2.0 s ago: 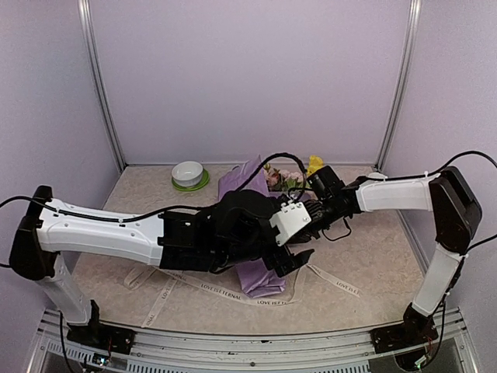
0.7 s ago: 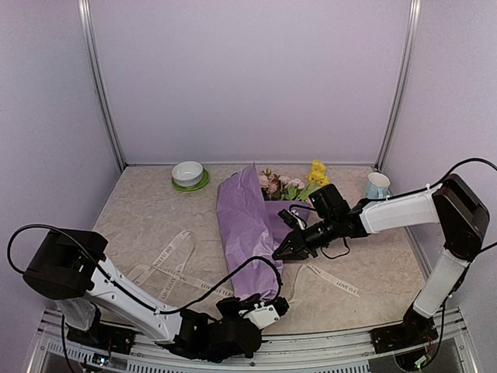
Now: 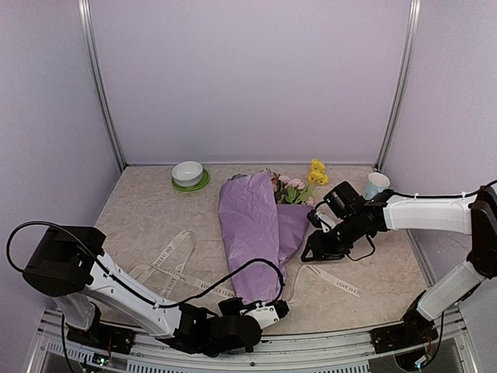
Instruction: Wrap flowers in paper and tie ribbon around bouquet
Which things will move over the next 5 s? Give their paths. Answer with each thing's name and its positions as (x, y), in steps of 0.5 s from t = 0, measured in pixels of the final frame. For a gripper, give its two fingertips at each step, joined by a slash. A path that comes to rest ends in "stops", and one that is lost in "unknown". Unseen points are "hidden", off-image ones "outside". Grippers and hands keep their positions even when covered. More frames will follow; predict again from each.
purple wrapping paper: (258, 232) (258, 232) (259, 232) (261, 233) (262, 234) (264, 235) (266, 237) (266, 237) (267, 242) (268, 246) (269, 247)
cream printed ribbon: (217, 280) (217, 280) (225, 274) (242, 263) (249, 254) (239, 255) (231, 267) (230, 273) (228, 275) stops
robot's left gripper: (260, 303)/(260, 303) (259, 304)/(259, 304) (260, 305)/(260, 305) (266, 308)/(266, 308) (270, 311)/(270, 311) (273, 312)/(273, 312) (274, 312)/(274, 312) (274, 313)/(274, 313) (275, 314)/(275, 314) (276, 276)/(293, 313) (171, 269)/(191, 271)
robot's right gripper: (302, 259)/(315, 259) (310, 267)/(319, 265) (340, 235)/(340, 235) (349, 184)/(349, 184) (346, 144)/(346, 144) (264, 172)/(264, 172) (222, 214)/(232, 209) (247, 242)/(258, 235) (260, 262)/(268, 256) (262, 258)/(270, 253) (262, 258)/(270, 253)

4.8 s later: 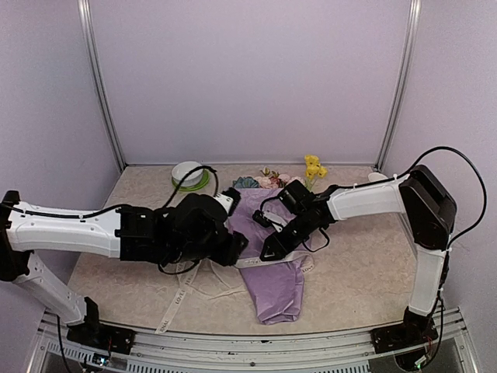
cream printed ribbon: (227, 276) (227, 276) (227, 276) (233, 268) (242, 260) (261, 258) (260, 253) (256, 254) (255, 258) (254, 262) (254, 265)
robot's left gripper: (228, 237)/(248, 246) (151, 265)/(176, 262) (194, 249)/(212, 252) (197, 258)/(197, 258) (220, 190)/(220, 190) (277, 210)/(277, 210) (292, 195)/(292, 195) (253, 192)/(253, 192) (256, 190)/(276, 190) (213, 178)/(242, 180) (246, 241)/(258, 254)

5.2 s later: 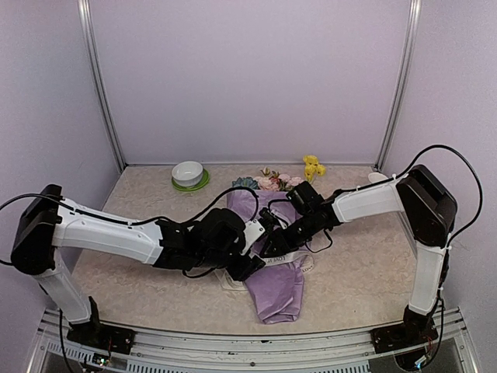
purple wrapping paper: (269, 247) (269, 247) (270, 248) (274, 249) (279, 249) stops
cream printed ribbon: (255, 266) (255, 266) (256, 266) (260, 267) (268, 271) (265, 266) (262, 271) (262, 271) (262, 271) (264, 270) (274, 258)
robot's left gripper: (251, 248)/(264, 265) (248, 255)/(261, 271) (255, 259)/(255, 259) (257, 267)/(257, 267) (301, 276)/(301, 276) (266, 223)/(266, 223) (259, 242)/(259, 242) (259, 248)/(259, 248) (259, 247)/(259, 247) (259, 246)/(259, 246) (259, 241)/(259, 241)
robot's right gripper: (262, 255)/(270, 253) (262, 255)/(270, 253) (263, 255)/(270, 253) (269, 255)/(276, 254) (272, 252)/(278, 253) (272, 253)/(278, 254) (276, 247)/(284, 247) (292, 224)/(304, 224) (279, 270)/(291, 265) (280, 273)/(280, 273) (302, 238)/(302, 238)

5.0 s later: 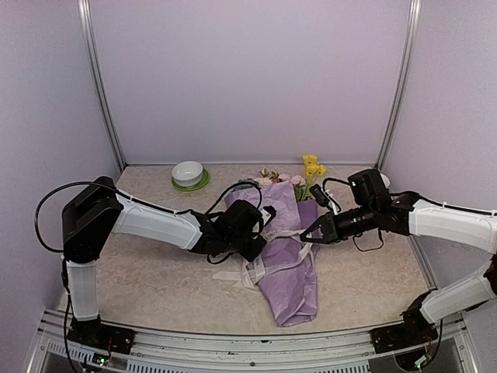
cream printed ribbon: (273, 258) (276, 260) (274, 261) (274, 260) (275, 258) (279, 254) (284, 252) (283, 259) (281, 263) stops
robot's left gripper: (258, 242)/(258, 242) (255, 239)/(255, 239) (254, 239)/(254, 239) (254, 239)/(254, 239) (254, 239)/(254, 239) (253, 239)/(253, 239) (261, 231)/(261, 231) (281, 252)/(281, 252) (280, 251)/(280, 251) (283, 237)/(301, 253) (214, 220)/(227, 224)
robot's right gripper: (301, 238)/(301, 238) (311, 225)/(312, 226) (301, 248)/(306, 247) (278, 279)/(290, 273) (282, 281)/(282, 281) (320, 237)/(320, 237) (336, 238)/(336, 238) (311, 248)/(311, 248) (297, 278)/(297, 278) stops

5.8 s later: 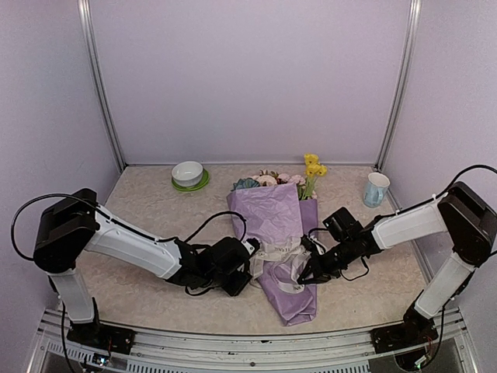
cream printed ribbon: (280, 264) (280, 264) (277, 262) (267, 262) (269, 261) (270, 263) (269, 268) stops
robot's left gripper: (233, 269)/(247, 282) (247, 276)/(256, 288) (233, 274)/(233, 274) (192, 244)/(192, 244) (188, 239)/(188, 239) (262, 255)/(269, 264) (234, 268)/(242, 276) (264, 260)/(274, 278) (268, 252)/(272, 264) (254, 236)/(261, 251) (259, 254)/(259, 256)
robot's right gripper: (299, 281)/(299, 281) (299, 281)/(299, 281) (299, 282)/(299, 282) (301, 280)/(302, 280) (304, 271)/(304, 271) stops

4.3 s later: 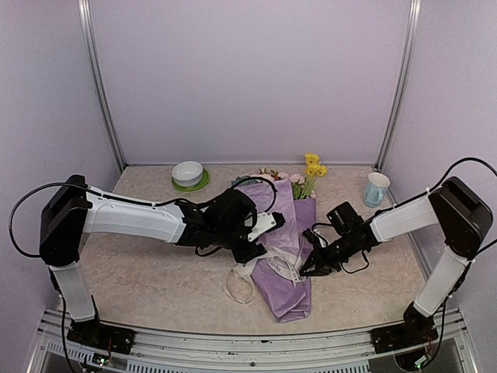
purple wrapping paper: (275, 242) (275, 242) (275, 242) (275, 242) (274, 241) (274, 240) (273, 238) (269, 229) (263, 224) (258, 227) (256, 231)
cream printed ribbon: (269, 268) (269, 268) (267, 266) (264, 257) (263, 252) (267, 250) (273, 250) (271, 246) (266, 245) (258, 249) (255, 253)
robot's left gripper: (258, 236)/(265, 253) (256, 249)/(261, 263) (256, 247)/(256, 247) (237, 216)/(237, 216) (204, 220)/(204, 220) (195, 232)/(195, 232) (156, 222)/(156, 222) (128, 217)/(128, 217) (106, 223)/(106, 223) (83, 235)/(83, 235) (82, 241)/(82, 241)
robot's right gripper: (301, 273)/(301, 273) (301, 273)/(301, 273) (301, 273)/(301, 273) (300, 274)/(300, 274) (307, 259)/(307, 259) (349, 230)/(349, 230) (396, 229)/(396, 229) (414, 236)/(414, 237) (421, 237)/(421, 237) stops

